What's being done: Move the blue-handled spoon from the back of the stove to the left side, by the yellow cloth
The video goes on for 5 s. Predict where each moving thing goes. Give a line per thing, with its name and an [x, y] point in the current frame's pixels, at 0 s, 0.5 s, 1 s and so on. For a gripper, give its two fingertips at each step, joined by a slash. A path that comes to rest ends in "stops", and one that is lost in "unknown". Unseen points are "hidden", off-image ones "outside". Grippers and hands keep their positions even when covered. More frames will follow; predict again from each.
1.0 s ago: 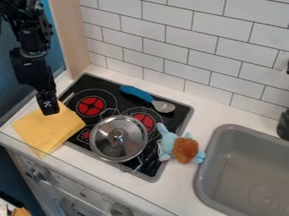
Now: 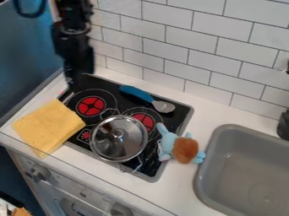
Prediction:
blue-handled spoon: [147, 98] [147, 98] [147, 98] [147, 98] [147, 100] [130, 93] [97, 78] [78, 82] [64, 89] [66, 98] [68, 100]
black robot gripper: [75, 90]/[88, 74] [99, 88]/[114, 76] [120, 100]/[134, 88] [123, 102]/[135, 89] [124, 102]/[131, 92] [106, 93]/[114, 83] [75, 83]/[80, 74] [65, 92]/[61, 83] [59, 100]/[49, 92] [61, 111]/[49, 105] [64, 112]/[47, 106]

